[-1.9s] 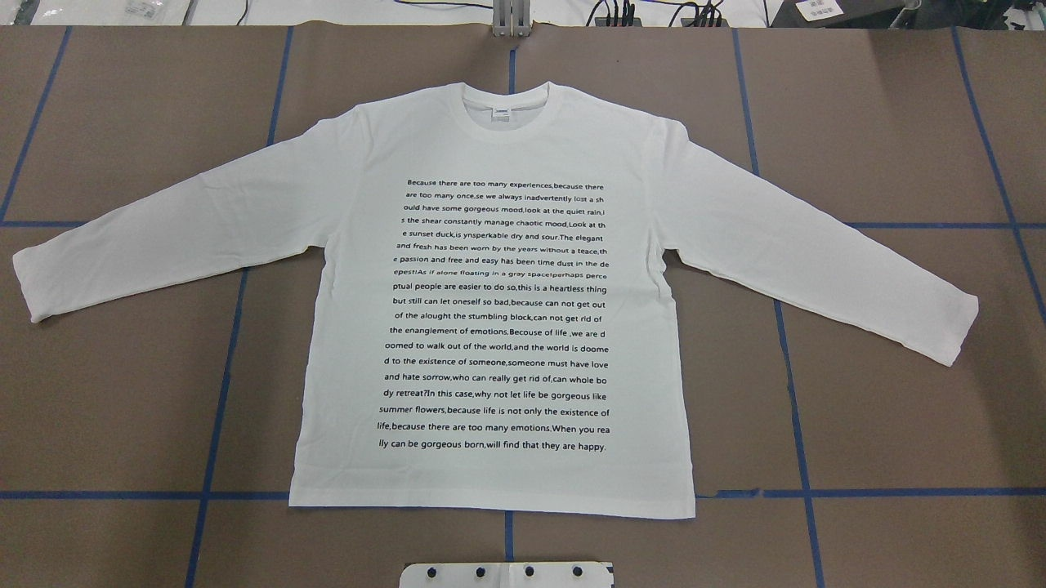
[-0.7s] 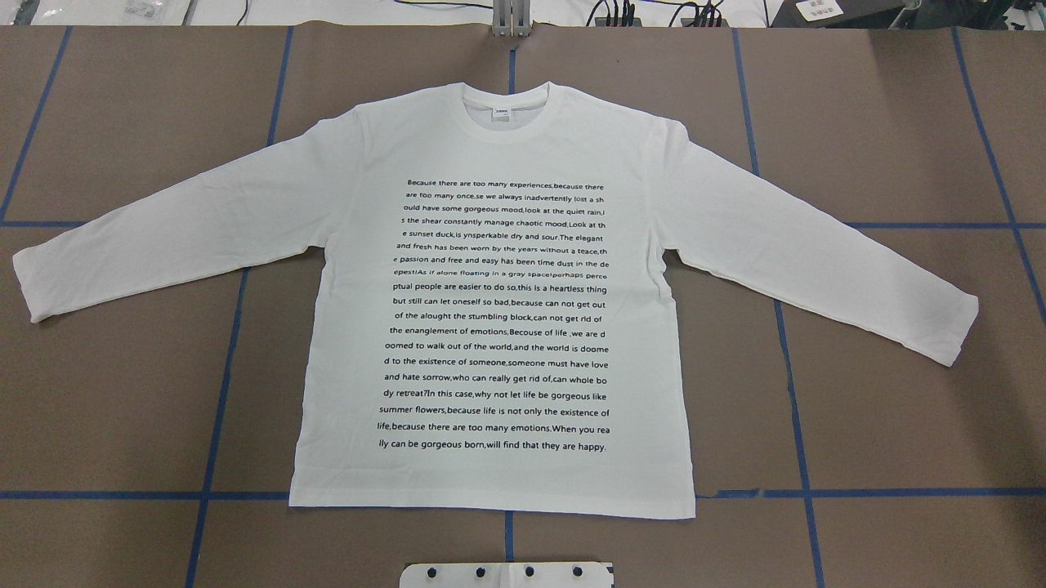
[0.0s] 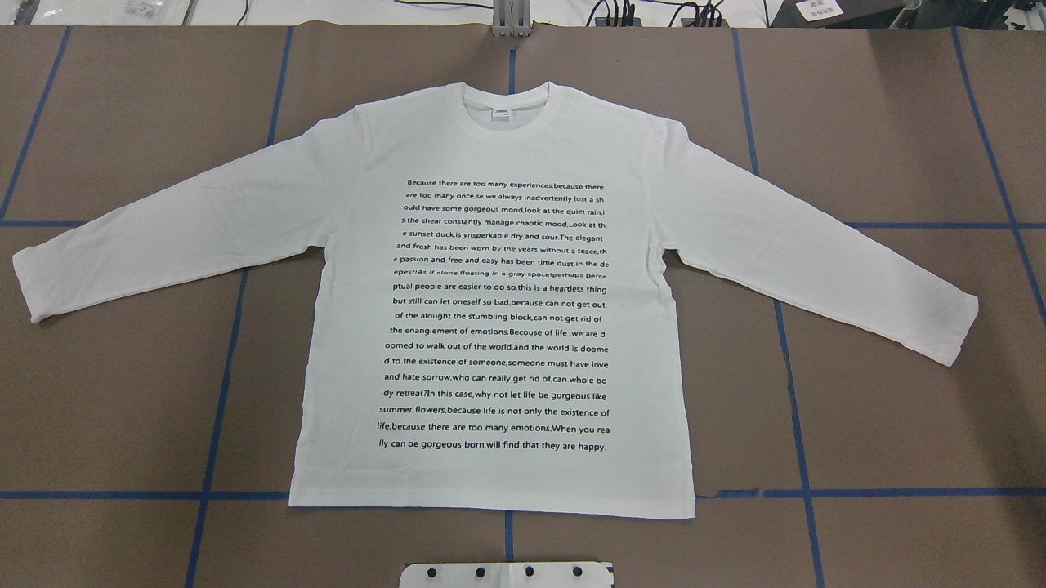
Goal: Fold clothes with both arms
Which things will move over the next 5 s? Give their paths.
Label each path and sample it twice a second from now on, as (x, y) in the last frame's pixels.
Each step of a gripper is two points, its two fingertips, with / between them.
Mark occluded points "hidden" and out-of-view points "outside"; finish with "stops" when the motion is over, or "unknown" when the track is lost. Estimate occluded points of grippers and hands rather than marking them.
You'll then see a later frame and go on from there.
white long-sleeve printed shirt: (495, 294) (495, 294) (495, 294) (495, 294) (495, 294) (495, 294) (499, 295) (500, 296) (497, 294) (477, 294) (462, 296)
robot's right gripper: outside outside (981, 259)/(1040, 258) (947, 278)/(995, 276) (948, 294)/(987, 291) (942, 306)/(979, 303) (948, 308)/(976, 305) (957, 291)/(958, 291) (949, 243)/(950, 243) (840, 145)/(842, 145) (639, 101)/(640, 101)

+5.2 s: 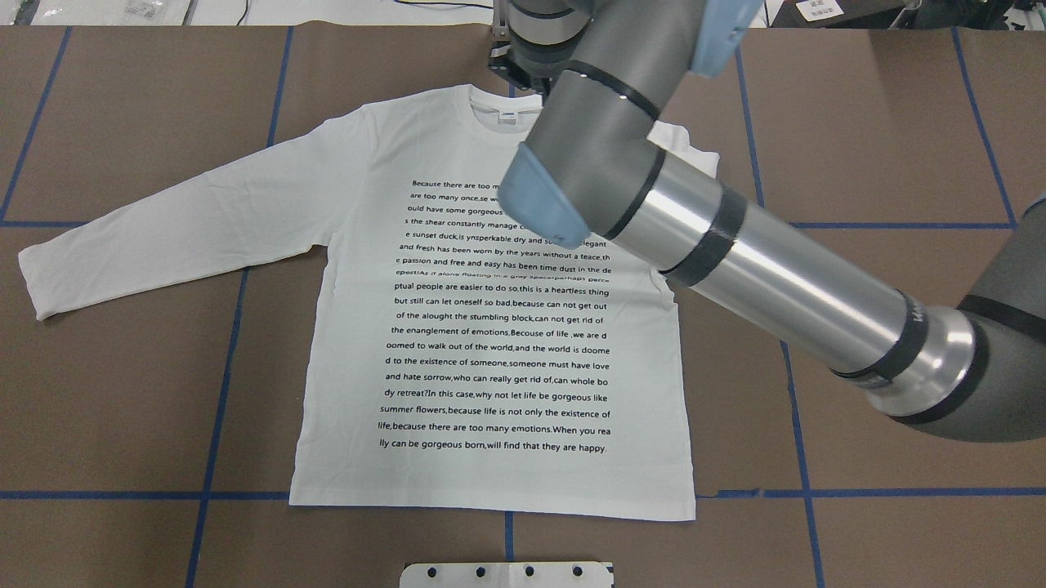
robot's left gripper: outside outside outside outside outside outside outside outside/(6, 288) (10, 266)/(46, 308) (21, 278)/(54, 318) (30, 289)/(54, 319)
robot's right gripper: (550, 102)/(551, 103) (405, 139)/(407, 139) (339, 131)/(369, 140) (336, 89)/(403, 110) (493, 31)/(563, 41) (719, 52)/(785, 49) (916, 122)/(977, 109) (1021, 182)/outside (1036, 200)/outside (1041, 208)/outside (1041, 208)/outside

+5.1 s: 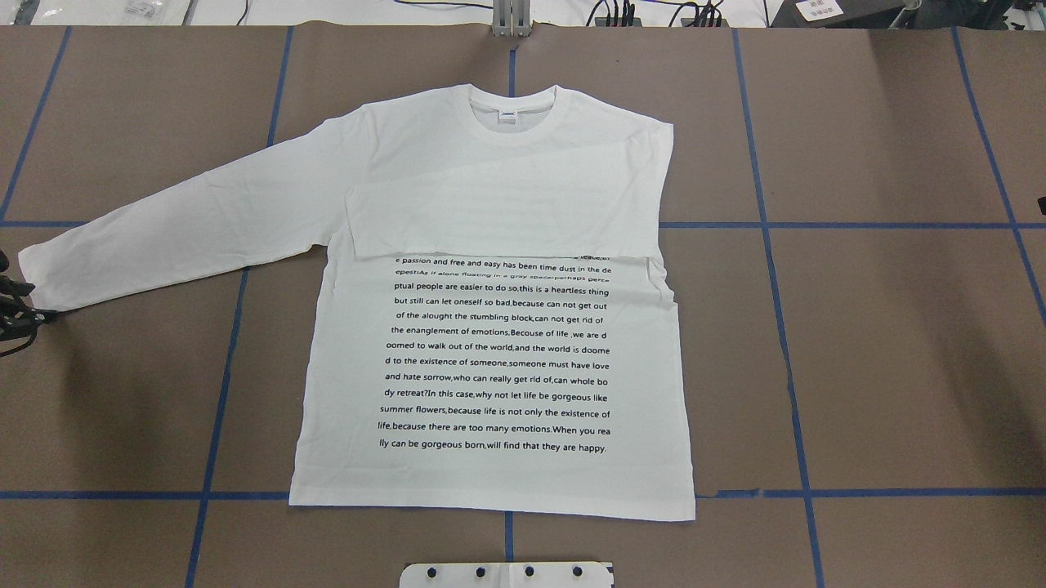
white long-sleeve printed shirt: (451, 299) (455, 298) (458, 298) (465, 297) (482, 295) (494, 297) (497, 303) stops
robot's left gripper: (31, 290)/(54, 319) (45, 303)/(46, 304) (45, 262)/(46, 263) (81, 139)/(82, 140) (211, 17)/(212, 17) (422, 23)/(423, 23) (555, 152)/(557, 152) (628, 232)/(638, 233) (590, 238)/(648, 248) (445, 182)/(507, 205) (319, 169)/(379, 203)
robot's right gripper: (1041, 208)/outside (1041, 207)/outside (1041, 208)/outside (1042, 210)/outside (1043, 211)/outside (1044, 211)/outside outside outside (1032, 195)/outside (887, 155)/(947, 145) (690, 178)/(755, 170)

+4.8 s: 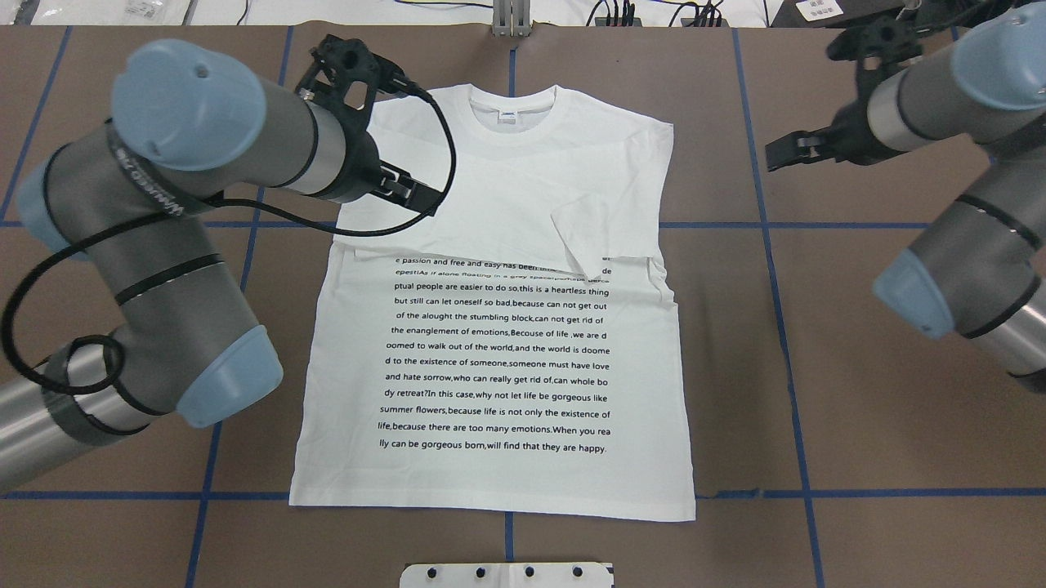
robot's left gripper: (366, 169)/(427, 200) (278, 165)/(336, 203) (265, 166)/(324, 203) (263, 169)/(322, 205) (263, 171)/(322, 206) (265, 173)/(324, 207) (267, 172)/(326, 206) (267, 181)/(330, 208) (275, 275)/(337, 290) (294, 400)/(356, 407) (289, 458)/(347, 464)
robot's right gripper: (763, 166)/(825, 157) (618, 198)/(682, 188) (553, 240)/(609, 225) (554, 265)/(606, 246) (570, 264)/(620, 243) (604, 250)/(652, 228) (675, 225)/(726, 200) (655, 231)/(723, 217) (649, 315)/(720, 317) (669, 400)/(739, 402) (670, 413)/(741, 415)

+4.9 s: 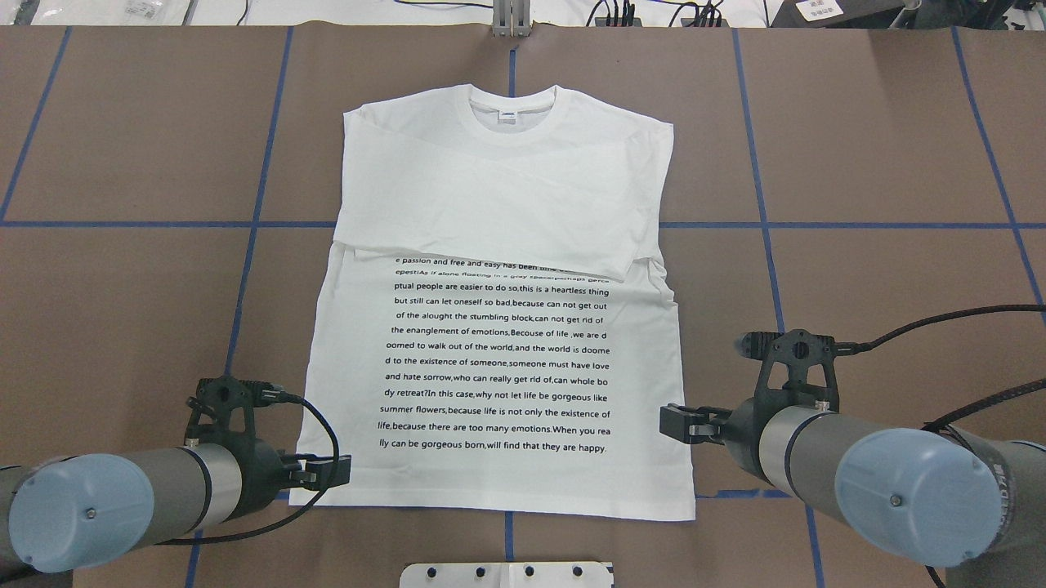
robot's left gripper: (289, 455)/(349, 461) (287, 464)/(342, 470) (290, 476)/(340, 482) (294, 485)/(340, 492) (295, 488)/(338, 494) (313, 490)/(326, 492) (326, 488)/(328, 488) (334, 484)/(336, 484) stops
robot's right gripper: (670, 412)/(741, 415) (670, 412)/(740, 415) (669, 414)/(739, 416) (668, 416)/(738, 417) (667, 418)/(737, 420) (667, 421)/(736, 422) (656, 442)/(724, 447) (666, 476)/(727, 489) (665, 493)/(717, 505) (661, 499)/(706, 509) (659, 503)/(694, 510)

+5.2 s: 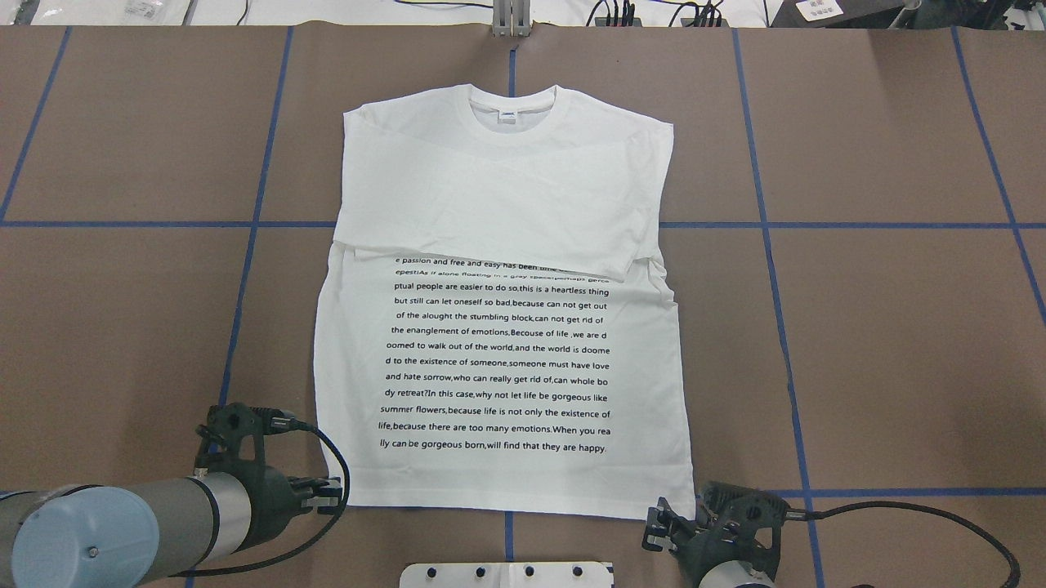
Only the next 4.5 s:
white long-sleeve printed shirt: (502, 307) (502, 307) (502, 307) (506, 317) (503, 341) (497, 332) (493, 285) (490, 247) stops
robot's left gripper: (337, 483)/(338, 483) (337, 483)/(339, 483) (338, 483)/(340, 483) (327, 494)/(329, 494) (260, 503)/(263, 503) (269, 384)/(272, 384) (257, 214)/(260, 214) (293, 136)/(295, 137) (314, 129)/(316, 129) (327, 160)/(328, 161)
robot's right gripper: (660, 504)/(695, 511) (666, 504)/(701, 511) (677, 506)/(683, 507) (696, 488)/(698, 488) (757, 477)/(760, 477) (757, 380)/(760, 381) (740, 246)/(743, 246) (695, 151)/(697, 152) (643, 132)/(645, 133) (635, 147)/(637, 147)

